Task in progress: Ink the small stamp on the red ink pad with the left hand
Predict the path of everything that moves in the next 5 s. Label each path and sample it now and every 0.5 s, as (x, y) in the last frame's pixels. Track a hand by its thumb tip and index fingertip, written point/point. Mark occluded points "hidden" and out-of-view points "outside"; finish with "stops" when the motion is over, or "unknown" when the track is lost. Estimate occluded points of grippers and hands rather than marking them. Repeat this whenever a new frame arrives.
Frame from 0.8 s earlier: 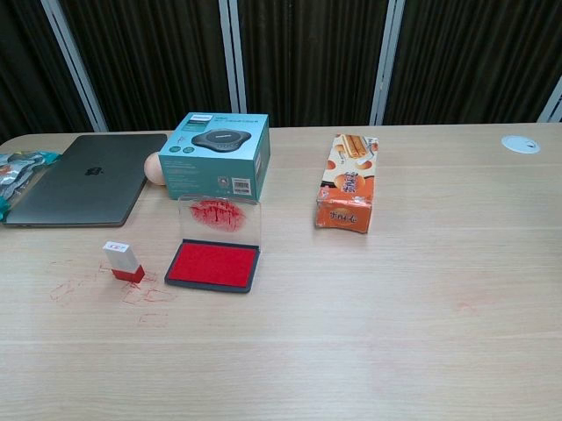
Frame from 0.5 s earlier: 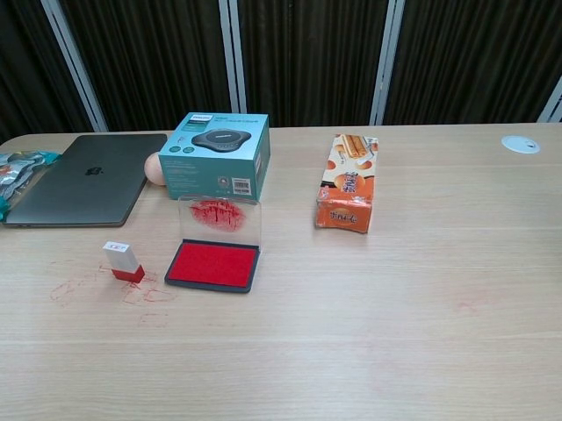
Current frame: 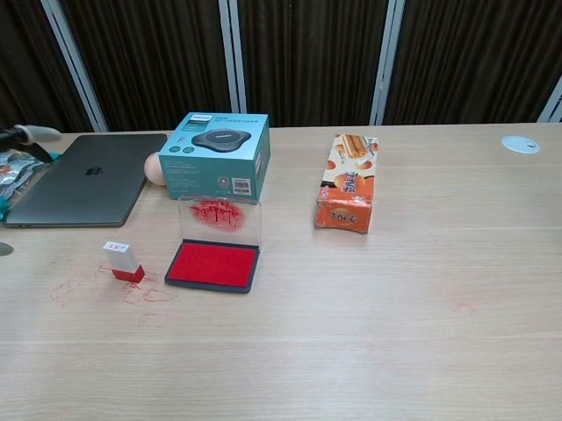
small white stamp with red base: (124, 262) (124, 262) (124, 262) (124, 262) (125, 262) (126, 261) (148, 248) (185, 243) (204, 250) stops
left robot hand: (11, 249)/(60, 136) (61, 261)/(100, 196) (97, 266)/(126, 236) (109, 262)/(132, 242) (116, 260)/(133, 245) (121, 259)/(131, 249) (144, 245)/(152, 234) (183, 239)/(191, 227) (205, 246)/(211, 235) (210, 253)/(215, 241) (210, 254)/(217, 241)

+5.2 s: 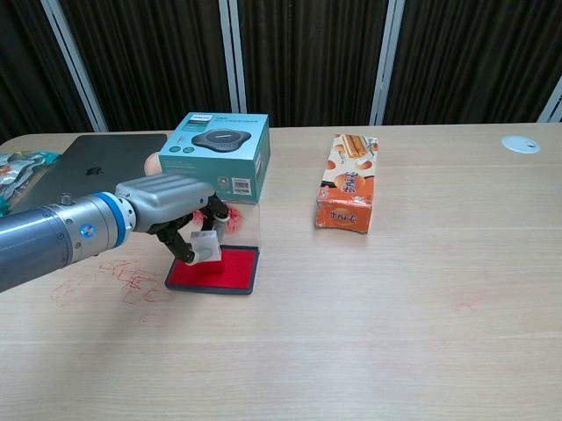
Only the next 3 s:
small white stamp with red base: (207, 252) (171, 232) (127, 249) (114, 259) stops
left robot hand: (210, 253)/(217, 240) (173, 232)/(181, 220) (129, 250)/(136, 237) (116, 260)/(123, 247) (114, 260)/(121, 247) (113, 261)/(126, 246) (104, 269)/(131, 230)

